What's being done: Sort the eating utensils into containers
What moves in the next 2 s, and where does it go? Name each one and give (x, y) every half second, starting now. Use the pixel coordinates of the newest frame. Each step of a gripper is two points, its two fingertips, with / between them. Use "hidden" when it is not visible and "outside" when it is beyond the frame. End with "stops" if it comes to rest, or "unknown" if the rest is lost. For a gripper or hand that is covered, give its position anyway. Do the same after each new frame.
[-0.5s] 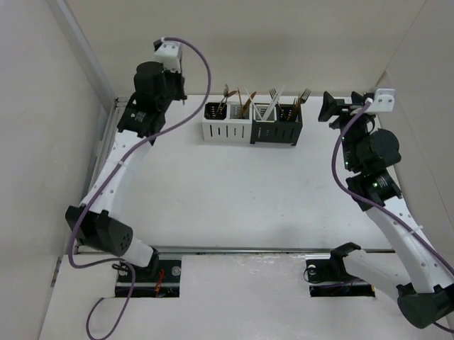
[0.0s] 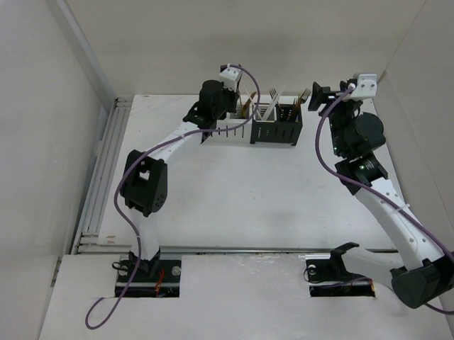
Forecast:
copper knife: (238, 100) (245, 106) stops
robot's left gripper: (236, 94)/(238, 94) (232, 97)/(245, 100) (178, 66)/(205, 64) (104, 160)/(130, 149) (101, 154)/(128, 141)
robot's right gripper: (315, 81)/(340, 80) (319, 78)/(353, 77) (344, 74)/(376, 78) (360, 105)/(386, 118) (363, 111)/(387, 126)

